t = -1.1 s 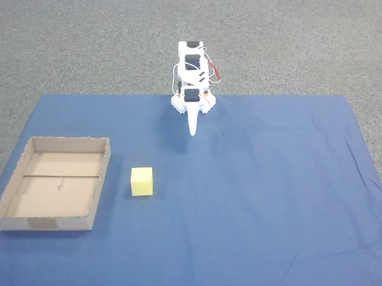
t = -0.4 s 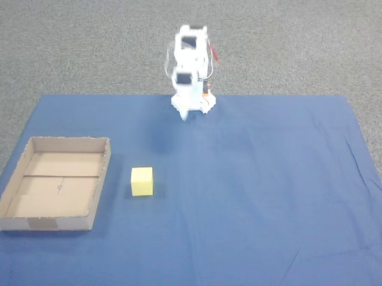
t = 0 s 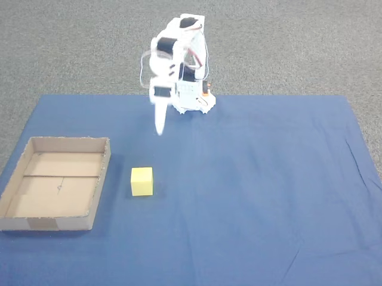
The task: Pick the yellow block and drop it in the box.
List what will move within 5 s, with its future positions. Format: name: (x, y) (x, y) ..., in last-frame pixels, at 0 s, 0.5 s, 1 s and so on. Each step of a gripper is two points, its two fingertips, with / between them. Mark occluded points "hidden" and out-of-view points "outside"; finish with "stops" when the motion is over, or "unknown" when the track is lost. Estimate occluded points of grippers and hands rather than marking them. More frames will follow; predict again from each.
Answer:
yellow block: (142, 181) (142, 181) (120, 175) (92, 167) (65, 159) (58, 166) (57, 176) (56, 180) stops
white robot gripper: (159, 134)/(161, 130) (141, 170)/(143, 163) (114, 173)/(120, 166) (86, 168)/(95, 161) (57, 163)/(71, 156) (105, 151)/(114, 146) (173, 138)/(175, 134) (197, 135)/(197, 131) (194, 135)/(194, 131) stops

